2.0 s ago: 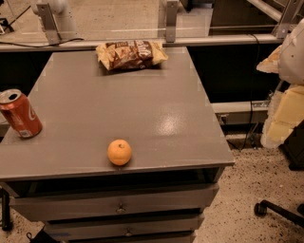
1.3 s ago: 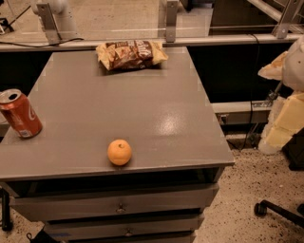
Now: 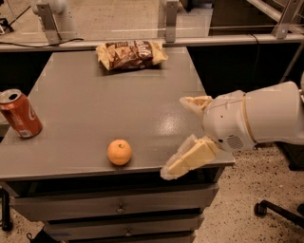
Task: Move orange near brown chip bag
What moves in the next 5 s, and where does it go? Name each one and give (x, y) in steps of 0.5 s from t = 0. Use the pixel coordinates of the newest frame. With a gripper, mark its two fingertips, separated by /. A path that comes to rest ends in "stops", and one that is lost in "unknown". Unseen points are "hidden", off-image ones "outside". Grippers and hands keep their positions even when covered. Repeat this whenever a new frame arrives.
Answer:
orange: (120, 152) (120, 152) (120, 152) (120, 152) (120, 152) (120, 152) (120, 152) (119, 150) (124, 140) (131, 127) (139, 114)
robot gripper: (181, 100)/(164, 175) (176, 100)/(162, 178) (159, 103)/(153, 184) (145, 108)/(140, 186) (134, 113)/(127, 187) (130, 117)/(118, 187) (124, 119)/(109, 187) (115, 130)/(105, 170) (116, 126)/(108, 155) (122, 115)/(115, 141) (129, 103)/(122, 127)

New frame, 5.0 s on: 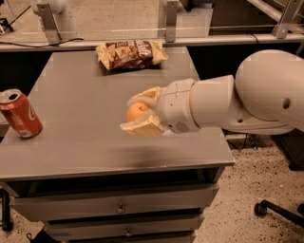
orange: (139, 114) (142, 110) (153, 100) (175, 79) (180, 71) (174, 69) (166, 65) (161, 64) (158, 65) stops
robot gripper: (129, 103)/(122, 127) (132, 100)/(125, 123) (143, 90)/(136, 112) (167, 70)/(159, 89) (172, 62)/(165, 80) (167, 61)/(160, 77) (161, 57)/(152, 72) (156, 56)/(148, 69) (154, 56)/(146, 69) (153, 56)/(146, 68) (155, 53)/(146, 66)

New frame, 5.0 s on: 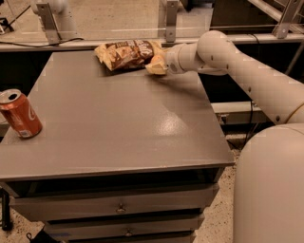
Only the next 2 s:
robot gripper: (155, 53)/(146, 66) (162, 49)/(143, 78) (164, 48)/(142, 82) (173, 43)/(148, 79) (189, 36)/(161, 74)

